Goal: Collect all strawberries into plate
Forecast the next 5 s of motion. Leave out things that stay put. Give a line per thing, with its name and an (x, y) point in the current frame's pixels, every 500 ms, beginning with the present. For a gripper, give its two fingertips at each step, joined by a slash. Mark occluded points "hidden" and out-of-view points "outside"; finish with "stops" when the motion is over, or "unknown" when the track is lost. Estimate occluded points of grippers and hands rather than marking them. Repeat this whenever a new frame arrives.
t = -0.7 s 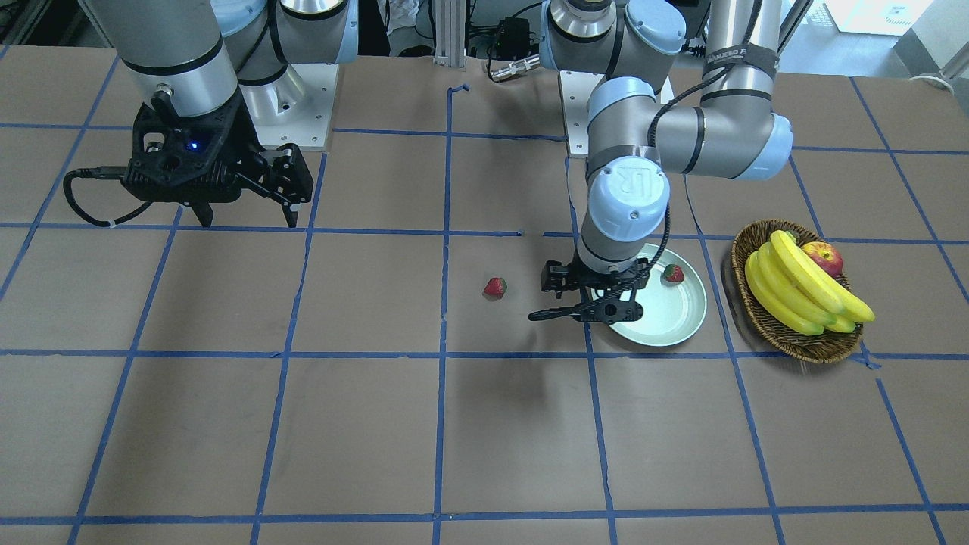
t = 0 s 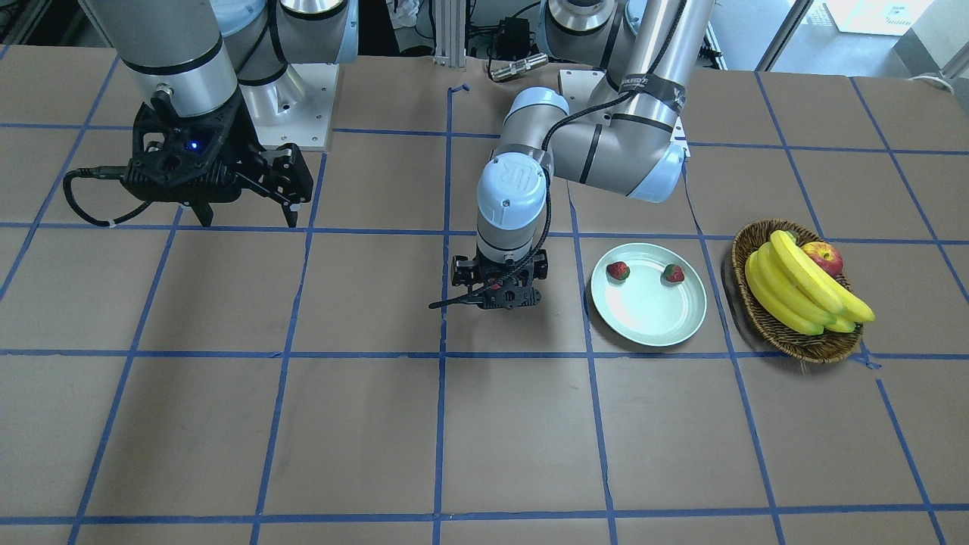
robot's left gripper: (525, 286)/(474, 290) (519, 289)/(473, 294) (513, 292)/(485, 295) (528, 297)/(506, 298) (611, 299)/(587, 299) (660, 285)/(638, 284) (683, 288)/(636, 285) (715, 287)/(651, 282) (690, 250)/(614, 243) (655, 236)/(579, 236) (640, 240)/(568, 244)

